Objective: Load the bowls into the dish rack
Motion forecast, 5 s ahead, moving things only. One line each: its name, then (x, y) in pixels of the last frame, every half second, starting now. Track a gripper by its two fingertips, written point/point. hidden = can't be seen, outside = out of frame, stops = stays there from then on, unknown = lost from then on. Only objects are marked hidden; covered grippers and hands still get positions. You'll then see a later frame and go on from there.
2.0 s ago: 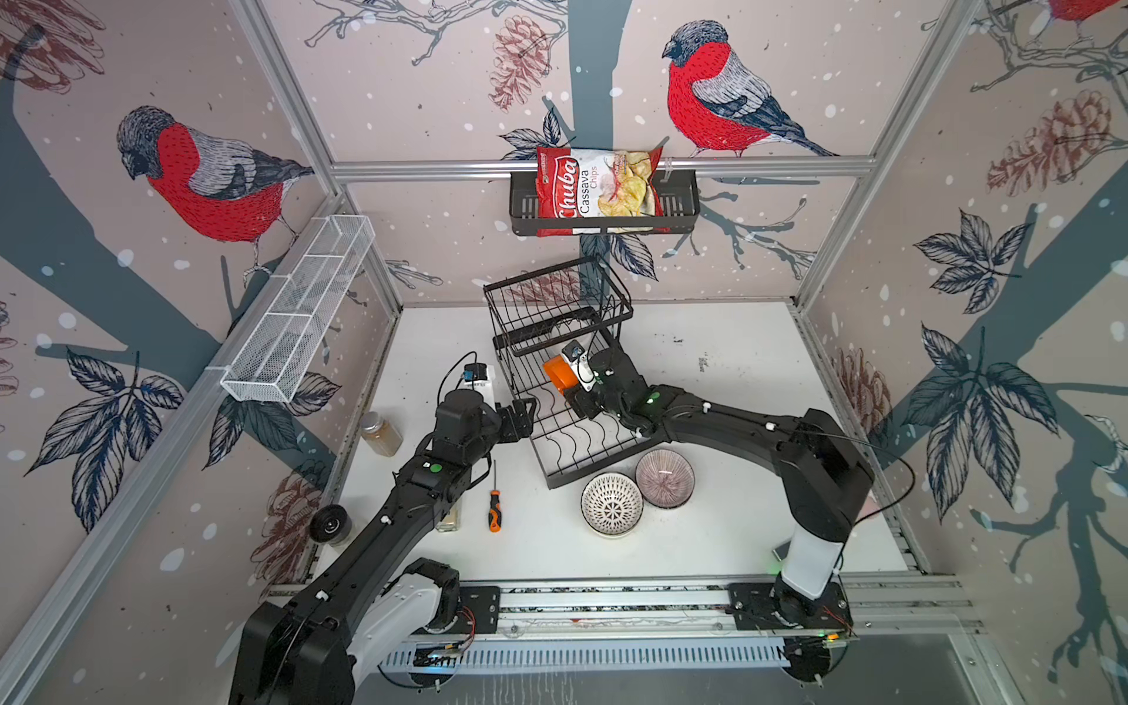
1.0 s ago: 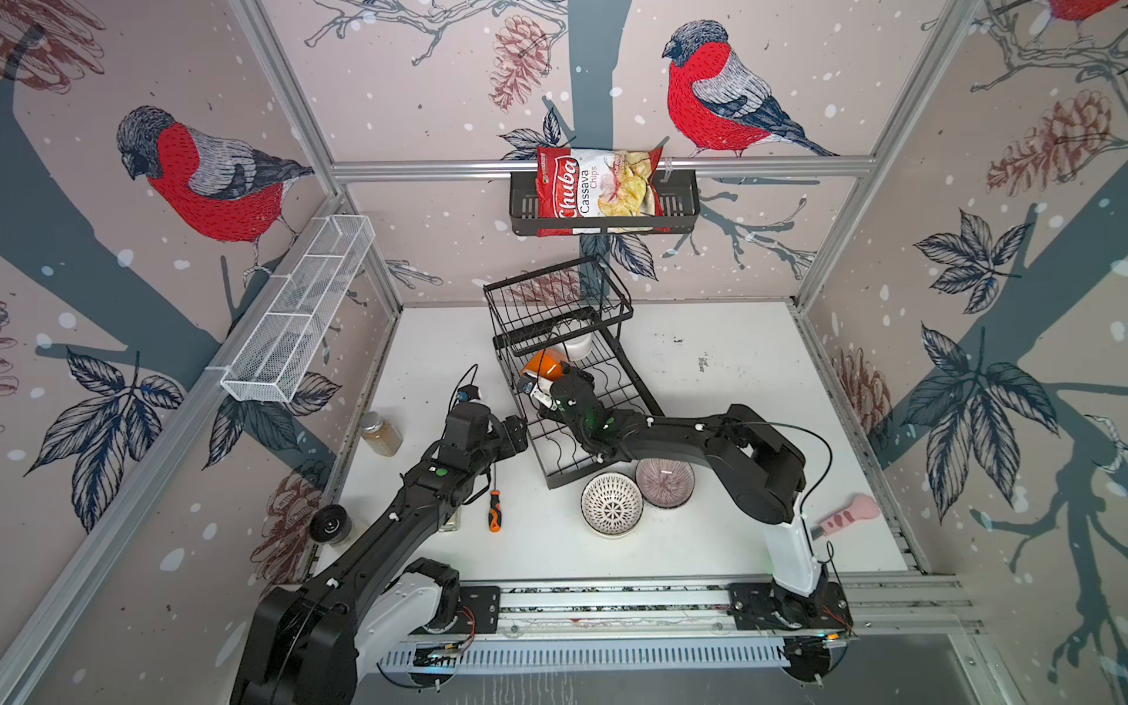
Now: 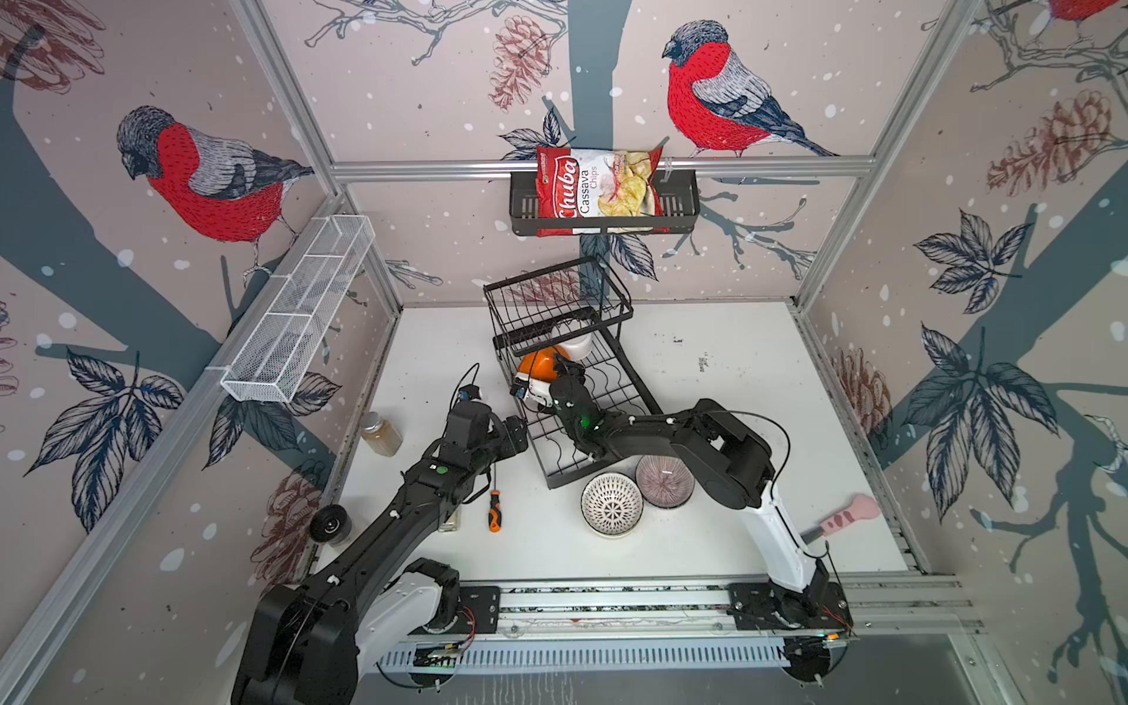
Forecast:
robot's left gripper: (492, 434)/(525, 424) (492, 432)/(525, 422) (492, 431)/(525, 421) (492, 430)/(525, 420) (492, 432)/(524, 422) (492, 433)/(525, 423) (492, 433)/(525, 424) (492, 432)/(525, 423) (492, 426)/(526, 418) (499, 411)/(532, 405) (526, 415)/(560, 414)
robot's right gripper: (545, 383)/(556, 356) (543, 389)/(555, 356) (541, 393)/(554, 358) (545, 392)/(560, 357) (545, 398)/(562, 362) (537, 383)/(560, 351) (535, 373)/(562, 345) (540, 383)/(570, 355) (552, 391)/(586, 365) (568, 392)/(606, 370) (597, 400)/(638, 383)

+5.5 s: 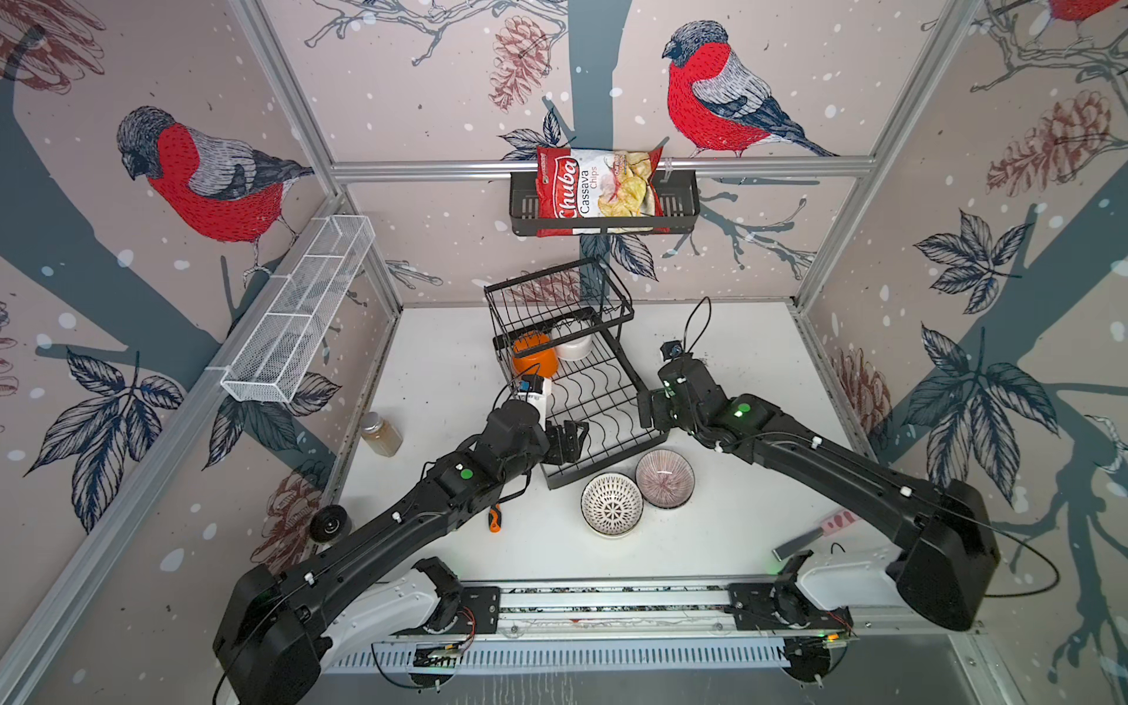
robot's left gripper: (552, 423)/(587, 425) (564, 444)/(599, 450) (568, 472)/(601, 479) (578, 489)/(601, 495) (583, 493)/(598, 497) (586, 494)/(593, 496) (588, 493)/(592, 495) (587, 493)/(591, 494) (586, 494)/(590, 495) (586, 492)/(590, 493) (586, 486)/(596, 489)
robot's right gripper: (639, 400)/(682, 392) (640, 421)/(676, 414) (641, 424)/(676, 418) (642, 427)/(676, 421) stops

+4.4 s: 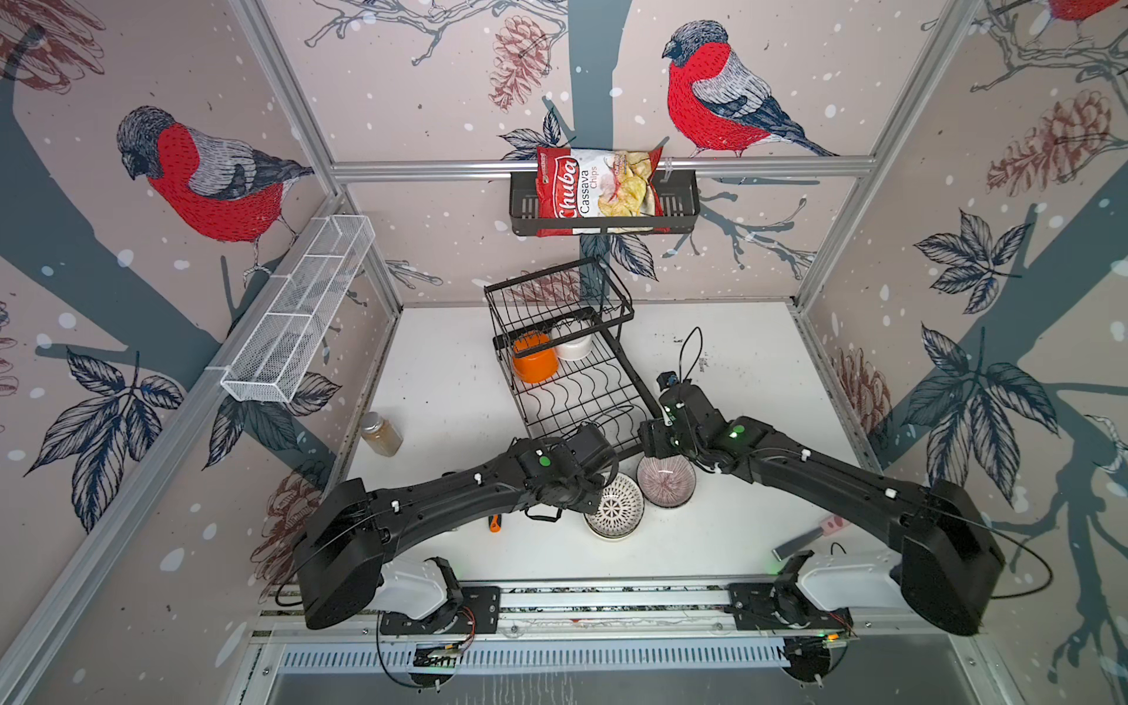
white patterned bowl: (613, 504) (613, 504) (614, 504) (618, 503) (617, 498) (619, 491) (622, 485) stops
robot's left gripper: (586, 494)/(590, 495) (585, 490)/(592, 493) (587, 483)/(598, 486) (592, 485)/(594, 486) (591, 482)/(593, 482) (592, 479)/(593, 479) (594, 471)/(596, 472) stops
robot's right gripper: (640, 433)/(672, 426) (642, 436)/(674, 428) (642, 435)/(674, 427) (641, 435)/(673, 427) (642, 435)/(674, 427) (639, 432)/(672, 423) (644, 438)/(671, 429) (639, 462)/(660, 452) (637, 472)/(652, 464) (633, 475)/(643, 470) (637, 472)/(639, 471)

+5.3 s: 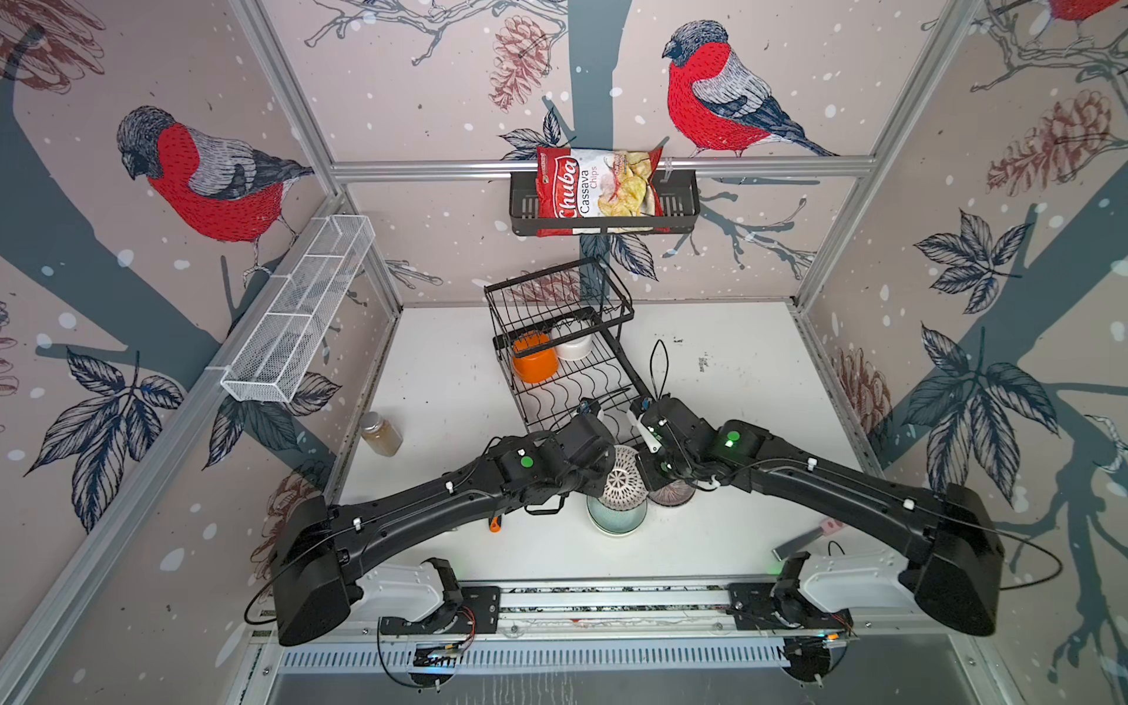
white patterned bowl: (619, 478) (615, 453) (614, 419) (615, 403) (615, 398) hidden hidden hidden hidden (599, 374) (599, 372)
robot's left gripper: (591, 464)/(602, 467) (549, 440)/(592, 445) (521, 439)/(564, 437) (507, 443)/(548, 438) (508, 447)/(542, 441) (515, 450)/(543, 445) (520, 451)/(544, 447) stops
robot's right gripper: (637, 466)/(640, 465) (637, 442)/(640, 441) (643, 411)/(646, 410) (642, 391)/(645, 390) (639, 377)/(642, 377) (632, 374)/(635, 373) (631, 375)/(634, 374) (631, 372)/(634, 372) (625, 367)/(627, 367) stops

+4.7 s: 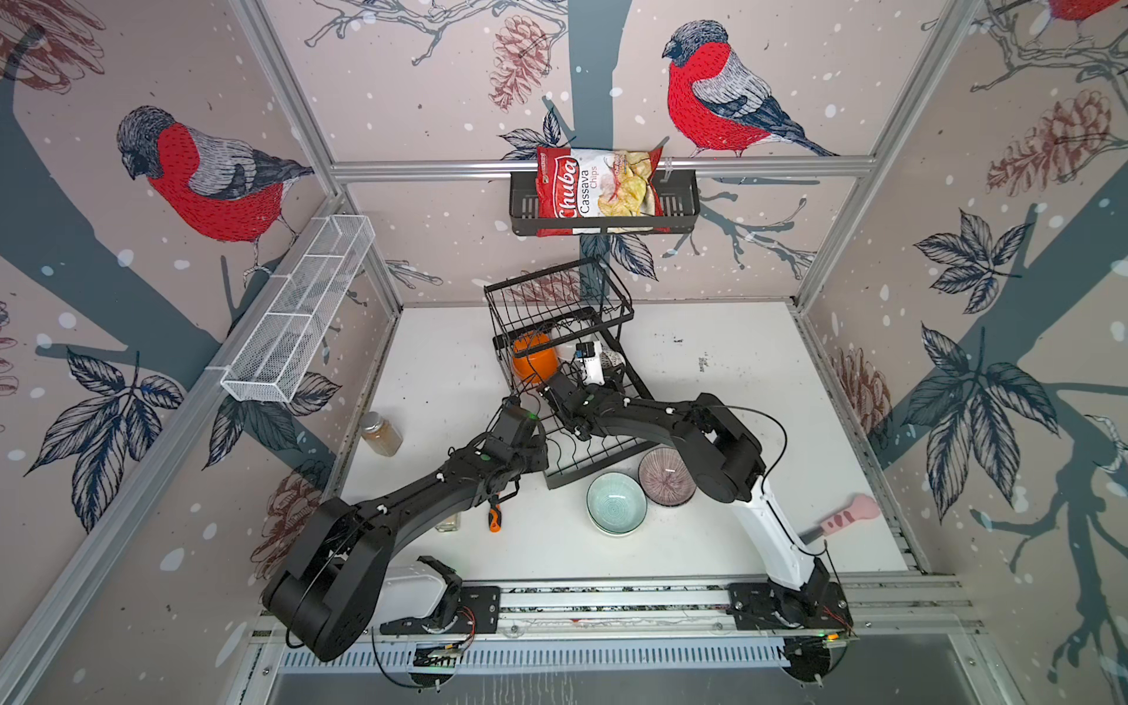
robot's left gripper: (524, 451)/(545, 448) (525, 451)/(546, 448) (526, 451)/(546, 448) (526, 452)/(547, 449) (527, 452)/(547, 449) (527, 452)/(547, 449) (527, 452)/(547, 448) (526, 450)/(545, 447) (522, 448)/(544, 445) (509, 434)/(542, 428) (527, 433)/(567, 431)
robot's right gripper: (620, 366)/(622, 366) (621, 365)/(623, 365) (613, 368)/(615, 368) (610, 372)/(614, 372) (603, 377)/(616, 377) (598, 376)/(627, 374) (596, 376)/(634, 374) (596, 383)/(639, 380) (608, 392)/(653, 387) (635, 402)/(680, 398) (655, 418)/(697, 416)

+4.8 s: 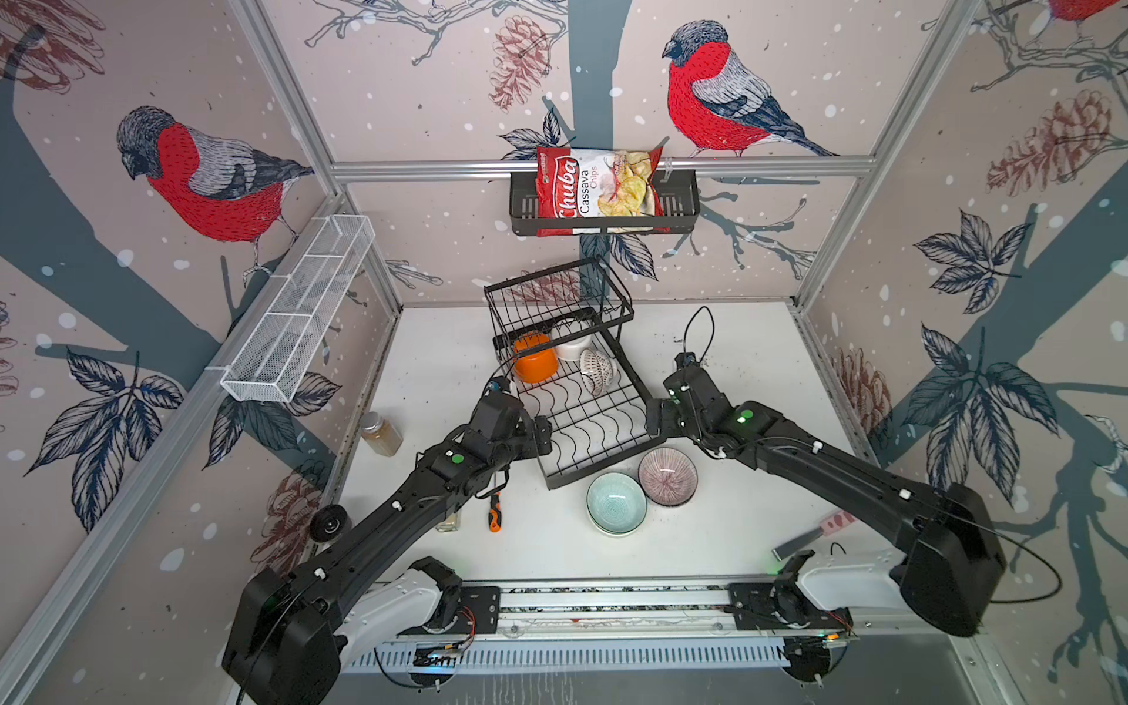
pink striped bowl: (668, 476) (668, 476) (668, 476) (667, 475) (665, 471) (662, 467) (662, 459) (660, 443) (649, 427) (634, 421) (623, 420)
robot's left gripper: (512, 432)/(550, 426) (541, 438)/(581, 438) (553, 439)/(591, 440) (552, 441)/(591, 442) (553, 441)/(592, 443) (554, 441)/(593, 442) (554, 442)/(593, 444) (556, 442)/(595, 445) (560, 434)/(598, 437) (574, 427)/(608, 429) (588, 421)/(611, 423)
robot's right gripper: (648, 410)/(693, 407) (664, 430)/(698, 428) (677, 452)/(697, 451) (680, 461)/(692, 460) (685, 461)/(689, 461) (686, 459)/(688, 459) (689, 454)/(692, 454) (688, 439)/(690, 439) (676, 421)/(678, 421) (657, 412)/(659, 412) (646, 412)/(649, 412)

